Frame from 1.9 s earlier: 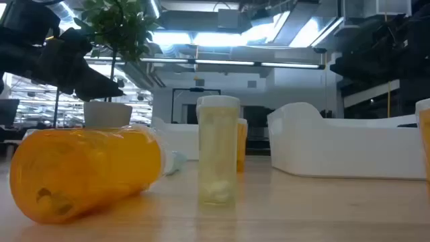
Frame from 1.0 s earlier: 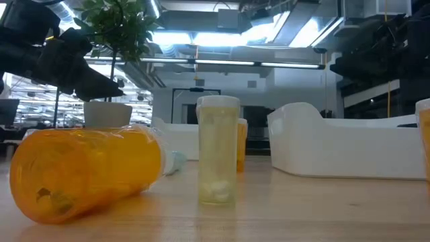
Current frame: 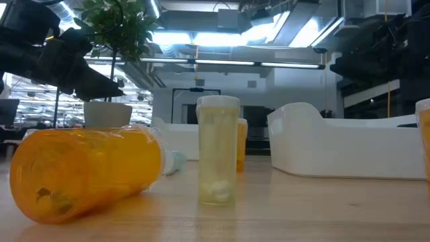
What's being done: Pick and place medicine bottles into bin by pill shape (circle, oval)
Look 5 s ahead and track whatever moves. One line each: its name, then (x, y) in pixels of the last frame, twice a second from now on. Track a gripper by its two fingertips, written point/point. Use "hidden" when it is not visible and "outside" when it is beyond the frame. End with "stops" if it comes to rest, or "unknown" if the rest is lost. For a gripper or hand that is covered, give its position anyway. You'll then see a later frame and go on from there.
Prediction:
robot's right gripper: (335, 64)/(330, 70) (335, 64)/(330, 70) (335, 63)/(330, 70) (333, 59)/(329, 70) (333, 58)/(329, 70) (331, 61)/(328, 72) (330, 72)/(327, 80) stops

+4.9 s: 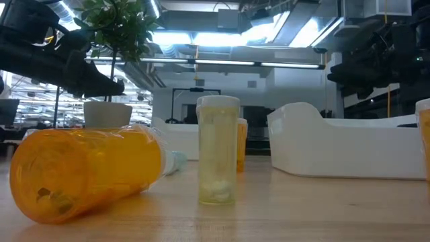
robot's right gripper: (330, 72)/(327, 79) (331, 69)/(328, 76) (333, 51)/(326, 63) (344, 34)/(331, 53) (319, 6)/(308, 28) (254, 23)/(244, 39) (235, 71)/(222, 85) (229, 94)/(221, 101) (217, 89)/(208, 97) (215, 86)/(213, 101) (222, 98)/(221, 106)

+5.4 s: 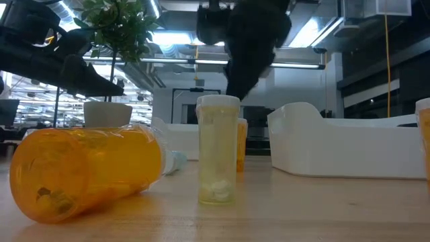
orange pill bottle with white cap: (236, 145) (236, 145) (236, 145) (229, 128) (212, 93) (204, 93) hidden hidden hidden hidden hidden
robot's right gripper: (224, 110)/(224, 116) (225, 123)/(224, 127) (223, 138)/(222, 140) (224, 138)/(224, 139) (203, 71)/(204, 75) (205, 102)/(208, 105) (209, 120)/(212, 122) (207, 119)/(211, 122) (207, 119)/(210, 122) (206, 119)/(210, 122) (204, 113)/(210, 118)

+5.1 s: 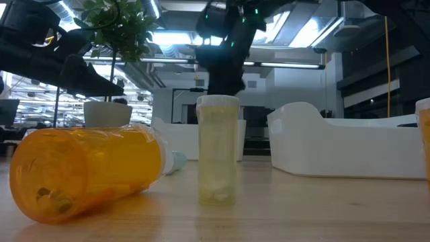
orange pill bottle with white cap: (429, 149) (429, 149) (429, 149) (429, 149) (429, 149) (429, 148) (428, 149) (425, 150) (330, 70) (221, 35) (193, 66)
robot's right gripper: (209, 101)/(217, 108) (271, 49)/(270, 63) outside/(399, 77) outside outside outside/(422, 121) outside/(396, 134) outside/(409, 134) outside/(306, 28) (206, 37)/(204, 42) (187, 62)/(190, 68)

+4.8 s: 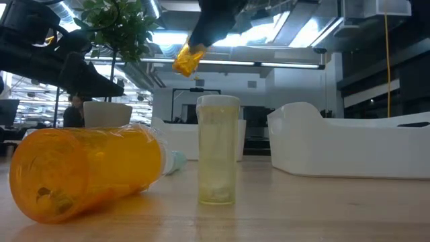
orange pill bottle with white cap: (193, 52) (192, 86) (194, 113) (204, 116) (204, 117) (200, 133) (200, 137) stops
robot's left gripper: (122, 95)/(123, 92) (122, 95)/(123, 93) (122, 95)/(123, 93) (122, 95)/(123, 93) (122, 95)/(123, 93) (122, 95)/(123, 93) (122, 95)/(123, 93) (122, 95)/(123, 93) (122, 96)/(123, 92) (121, 68)/(112, 56) (119, 58)/(109, 45)
robot's right gripper: (188, 48)/(190, 54) (182, 85)/(185, 91) (188, 115)/(191, 119) (199, 120)/(202, 124) (198, 119)/(200, 124) (198, 119)/(201, 124) (197, 113)/(201, 119) (204, 40)/(204, 56) (297, 50)/(277, 72) (359, 44)/(323, 64) (408, 16)/(357, 34)

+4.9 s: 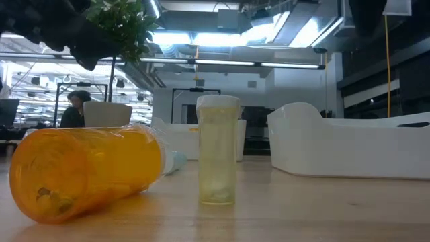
robot's left gripper: (121, 53)/(110, 38) (92, 100)/(85, 88) (56, 122)/(37, 114) (49, 140)/(31, 138) (62, 146)/(49, 145) (60, 141)/(44, 140) (64, 140)/(46, 138) (61, 141)/(45, 137) (66, 120)/(58, 111) (87, 105)/(87, 96) (99, 101)/(105, 95)
robot's right gripper: (413, 18)/(359, 38) (411, 44)/(365, 52) (397, 47)/(356, 56) (398, 46)/(356, 56) (398, 47)/(356, 56) (393, 48)/(353, 57) (393, 49)/(353, 57) (373, 48)/(335, 56) (242, 20)/(224, 29) outside/(110, 8) (56, 89)/(70, 93)

